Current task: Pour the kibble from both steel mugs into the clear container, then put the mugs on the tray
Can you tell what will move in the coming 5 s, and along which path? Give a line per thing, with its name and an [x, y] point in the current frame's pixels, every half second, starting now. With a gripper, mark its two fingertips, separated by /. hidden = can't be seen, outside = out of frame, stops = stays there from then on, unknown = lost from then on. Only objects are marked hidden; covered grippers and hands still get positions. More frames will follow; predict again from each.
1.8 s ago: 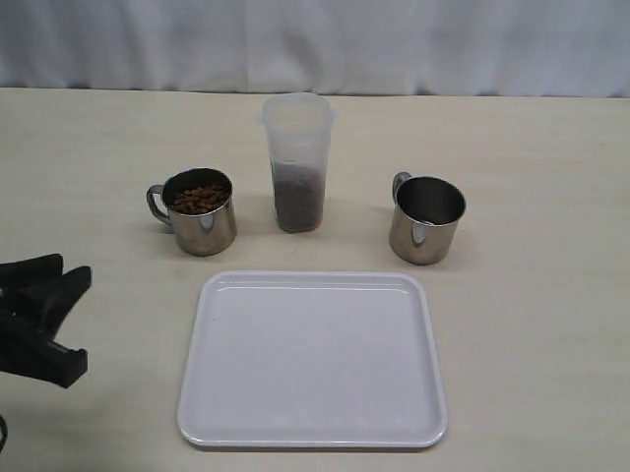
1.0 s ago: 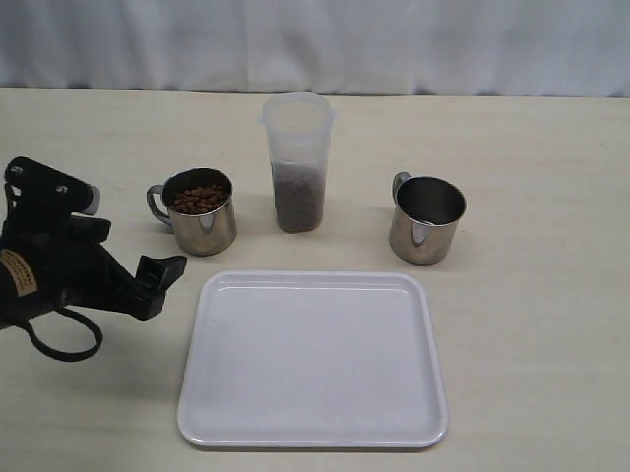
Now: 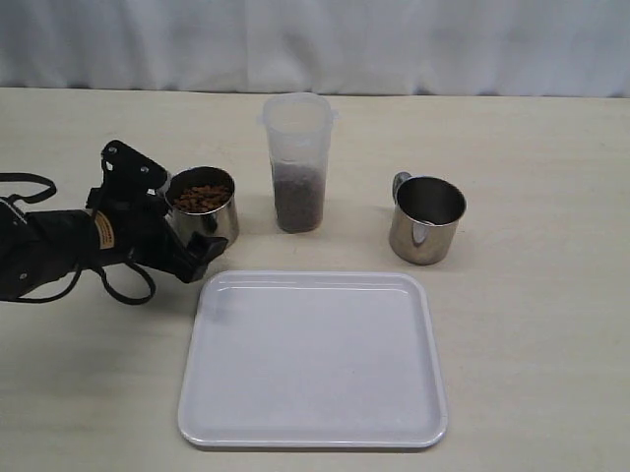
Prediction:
steel mug: [202, 208] [204, 206] [156, 152] [128, 101] [145, 80] [146, 83] [143, 90] [187, 74] [212, 67] [228, 55] [236, 51]
brown kibble: [202, 199] [204, 199] [155, 147] [125, 98] [140, 75] [141, 72] [145, 80] [199, 64] [232, 71] [252, 57] hidden
robot's left gripper: [182, 215]/[222, 244] [200, 200]/[235, 231] [188, 189]/[219, 217] [110, 88]/[157, 121] [122, 77]/[174, 102] [124, 91]/[170, 115] [98, 51]/[150, 96] [156, 28]/[202, 78] [189, 30]/[228, 81] [212, 7]/[246, 63] [238, 6]/[254, 70]

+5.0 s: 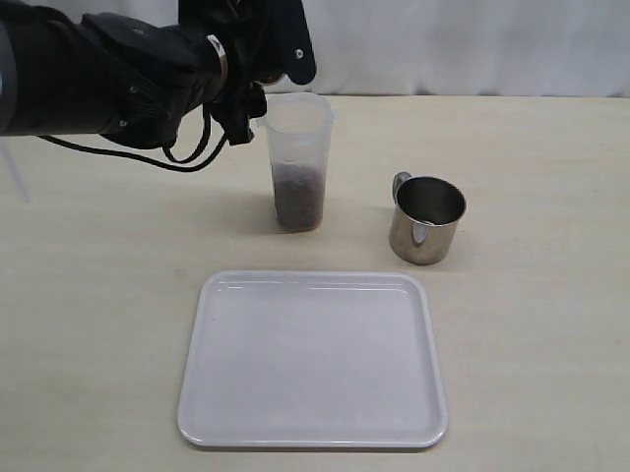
steel mug: [236, 51] [240, 44] [244, 41] [249, 35] [253, 31] [257, 27] [262, 23] [268, 18] [273, 17] [279, 23] [283, 33]
brown kibble: hidden hidden hidden hidden hidden [296, 125] [297, 141] [298, 157] [299, 157] [299, 155] hidden
robot's left gripper: [238, 6]/[254, 70] [247, 9]/[254, 71] [254, 19]/[254, 79] [259, 14]/[256, 73] [267, 8]/[256, 67] [274, 10]/[258, 67] [276, 11]/[256, 66] outside/[262, 55] [293, 4]/[261, 53] outside/[270, 43] [317, 23]/[270, 58]

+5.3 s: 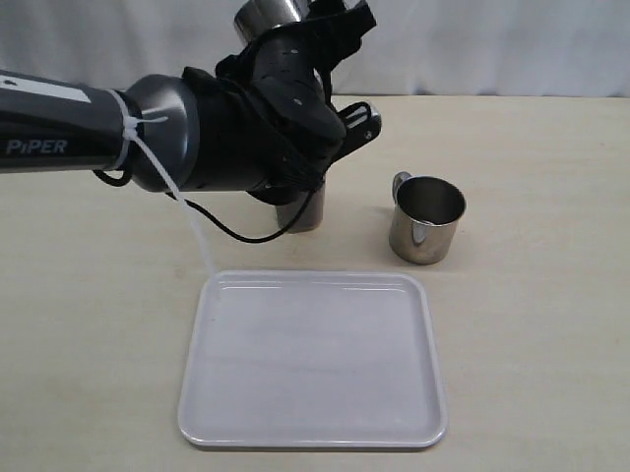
steel mug: [283, 34] [276, 61] [281, 50] [283, 63] [269, 170] [256, 277] [270, 304] [268, 309] [257, 317] [244, 325] [242, 322]
robot's left gripper: [314, 17]/[264, 51] [305, 47]/[256, 76] outside/[234, 34] [307, 8]/[268, 59] [289, 62]/[286, 135] [285, 271]/[269, 333] [300, 301]/[297, 351] [289, 296]/[287, 346] [267, 303]/[261, 360] [255, 300]/[246, 360] [204, 166]/[217, 181]

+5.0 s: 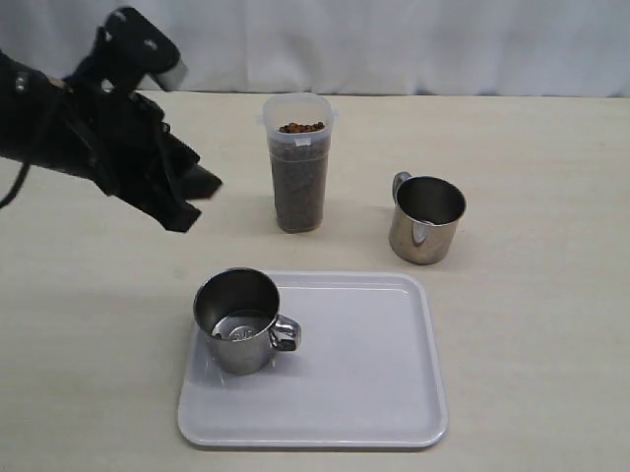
robot's left gripper: [204, 166]/[217, 181] outside outside outside outside outside outside outside outside stops

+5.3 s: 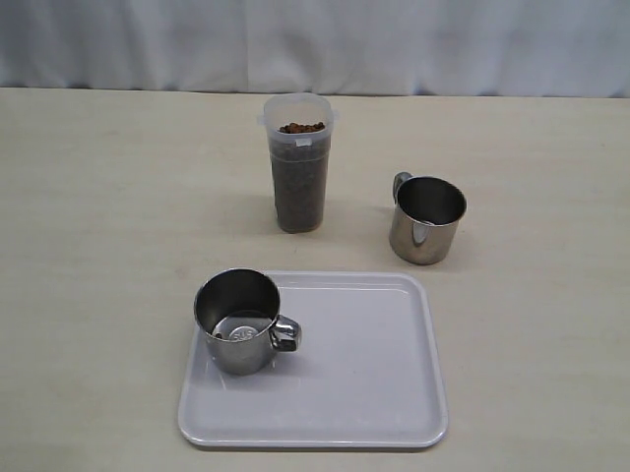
steel mug: [426, 218] [426, 218] [426, 218] [426, 218] [422, 218] [419, 215] [418, 209] [418, 206] [413, 221] [385, 271] [369, 300]
robot's right gripper: outside outside outside [589, 210]/[628, 204] [432, 218]/[475, 195] [410, 222]/[445, 195] [399, 215]/[431, 189] [392, 207]/[423, 181] [394, 210]/[421, 182] [371, 306]/[376, 257] [351, 319]/[353, 267]

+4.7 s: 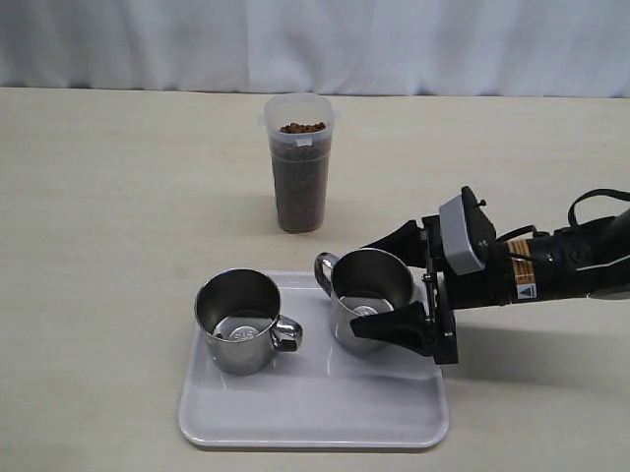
robot's right gripper: [351, 316]/[354, 265] [351, 319]/[353, 267] [349, 308]/[354, 255] [397, 213]/[404, 206] [599, 225]/[604, 225] outside outside outside outside outside outside

